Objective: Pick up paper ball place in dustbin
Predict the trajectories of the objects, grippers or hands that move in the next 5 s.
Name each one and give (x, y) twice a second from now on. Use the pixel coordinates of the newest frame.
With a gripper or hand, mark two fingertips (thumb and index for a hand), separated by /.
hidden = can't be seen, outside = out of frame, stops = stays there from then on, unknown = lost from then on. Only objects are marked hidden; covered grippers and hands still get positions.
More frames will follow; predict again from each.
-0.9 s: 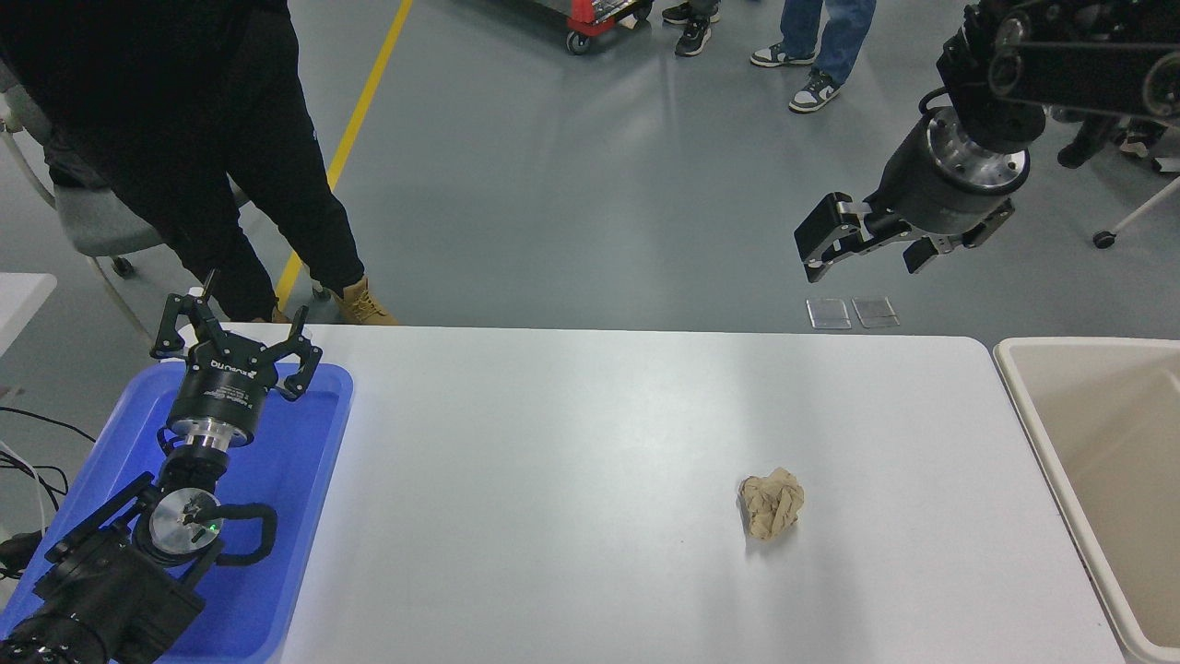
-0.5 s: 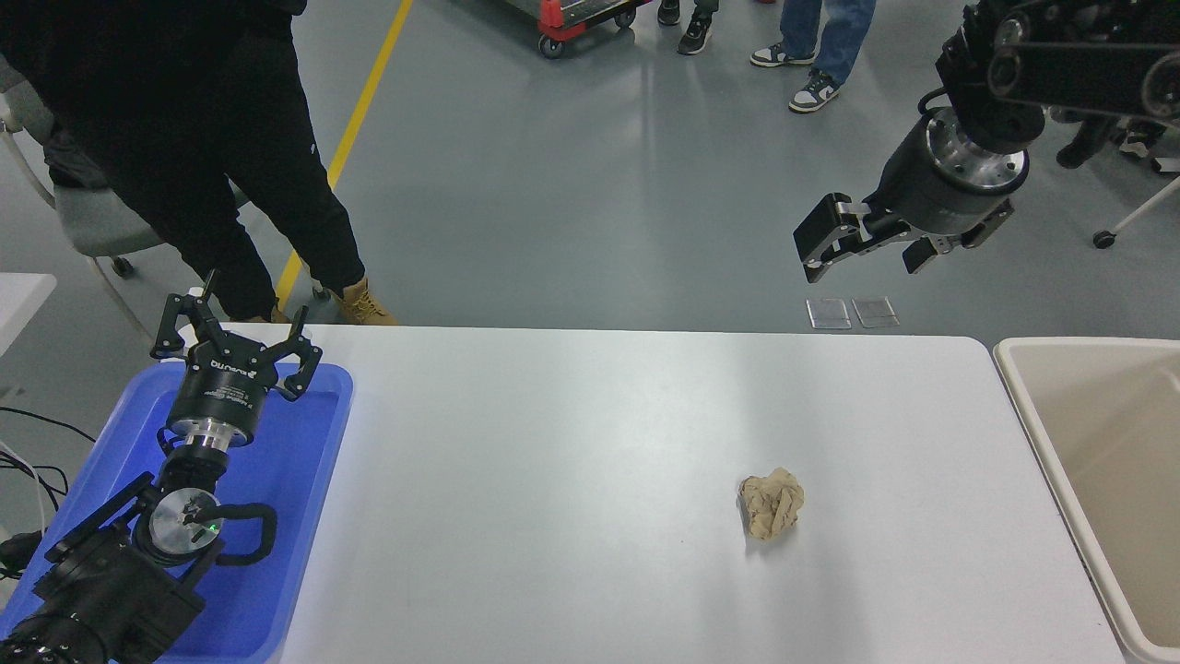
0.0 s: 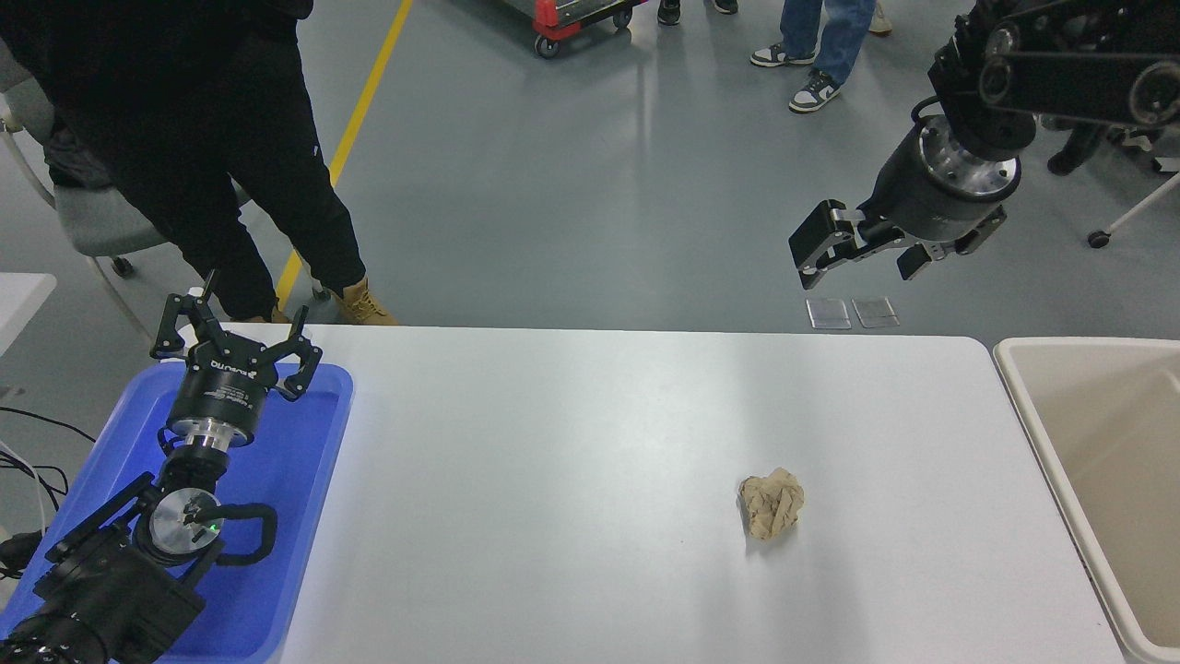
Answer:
crumpled brown paper ball: (773, 504) (773, 504) (773, 504) (773, 504) (773, 504) (773, 504) (779, 497) (810, 446) (869, 360) (921, 306) (1013, 304)
passer-by's hand: outside outside outside outside (1010, 9)/(1012, 22) (969, 48)/(967, 65) (883, 89)/(879, 107) outside outside outside outside
robot's right gripper: (808, 274)/(898, 266) (803, 286)/(892, 279) (804, 313)/(891, 308) (775, 414)/(852, 415) (775, 454)/(846, 459) (760, 478)/(829, 488) (782, 490)/(782, 490) (804, 449)/(804, 449) (872, 334)/(872, 334) (928, 273)/(928, 273) (1007, 275)/(1007, 275)

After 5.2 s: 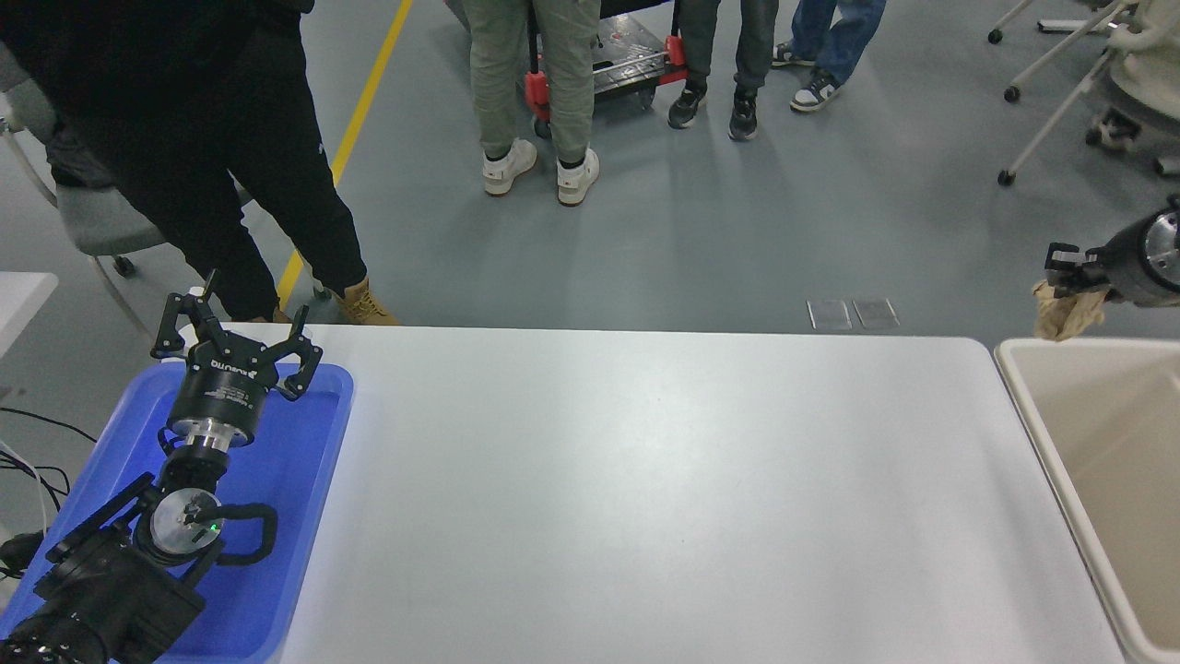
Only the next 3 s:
crumpled brown paper ball: (1068, 308) (1148, 415) (1159, 503) (1123, 544) hidden hidden hidden
robot's right gripper: (1086, 291)/(1086, 291) outside outside (1175, 439)/outside (1051, 277)/(1090, 337) (955, 172)/(938, 242) (934, 152)/(876, 211)

